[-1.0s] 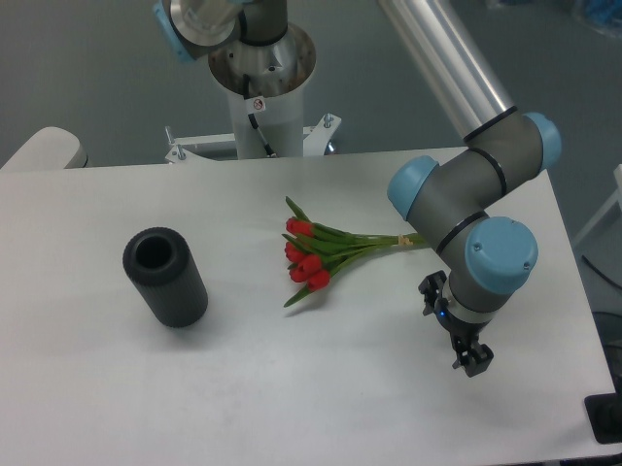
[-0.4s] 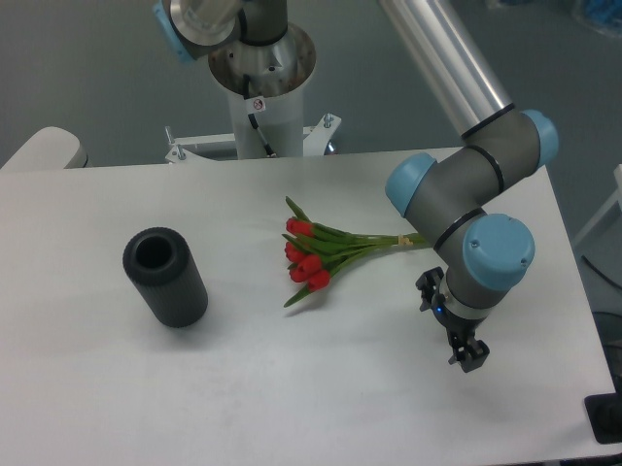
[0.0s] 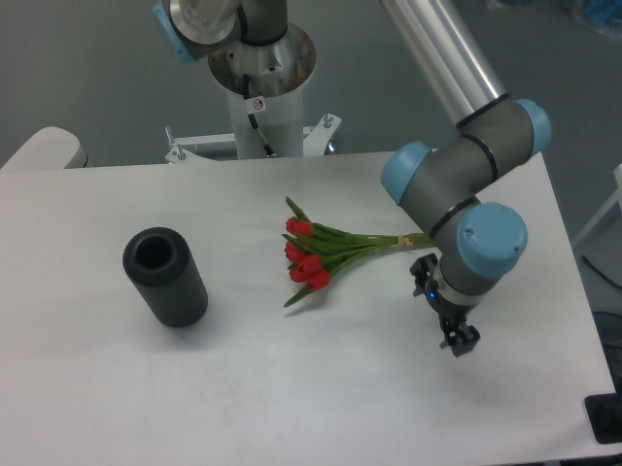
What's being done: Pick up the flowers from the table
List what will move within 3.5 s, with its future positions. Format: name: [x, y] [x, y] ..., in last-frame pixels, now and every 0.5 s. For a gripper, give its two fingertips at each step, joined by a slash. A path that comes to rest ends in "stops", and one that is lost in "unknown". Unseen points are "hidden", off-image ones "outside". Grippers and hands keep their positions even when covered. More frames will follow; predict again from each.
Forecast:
bouquet of red tulips: [348, 249] [348, 249] [348, 249] [348, 249] [356, 256] [379, 274] [397, 305] [404, 327]
gripper: [446, 347]/[421, 300] [412, 296]/[397, 249] [376, 271]/[365, 226] [365, 262]/[358, 236] [370, 254]/[370, 254] [398, 269]/[398, 269] [415, 293]/[415, 293] [428, 337]/[428, 337]

